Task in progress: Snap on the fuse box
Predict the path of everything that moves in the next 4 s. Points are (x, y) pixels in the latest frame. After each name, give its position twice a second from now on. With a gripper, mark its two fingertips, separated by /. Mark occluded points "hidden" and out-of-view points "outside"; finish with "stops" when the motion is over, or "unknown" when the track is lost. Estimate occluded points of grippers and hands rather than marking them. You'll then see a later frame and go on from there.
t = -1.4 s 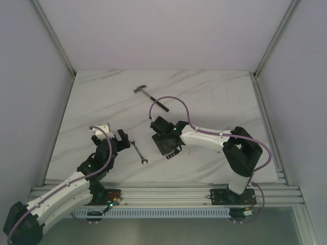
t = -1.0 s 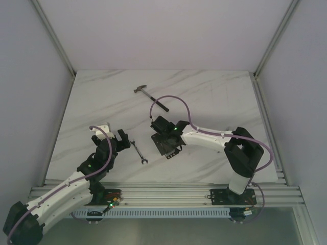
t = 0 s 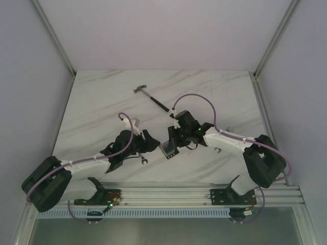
robot's left gripper: (152, 143)/(160, 142) (160, 147)/(165, 147) (163, 147)/(165, 147) (163, 146)/(164, 146) (158, 152)/(162, 150) (148, 148)/(155, 145) (116, 137)/(129, 131) (81, 137)/(96, 126) (88, 127)/(104, 122)
robot's right gripper: (169, 147)/(175, 145) (169, 149)/(174, 148) (170, 150)/(173, 149) (170, 151)/(173, 150) (170, 145)/(174, 143) (169, 144)/(176, 141) (195, 123)/(212, 123) (224, 125)/(241, 129) (227, 116)/(244, 120)

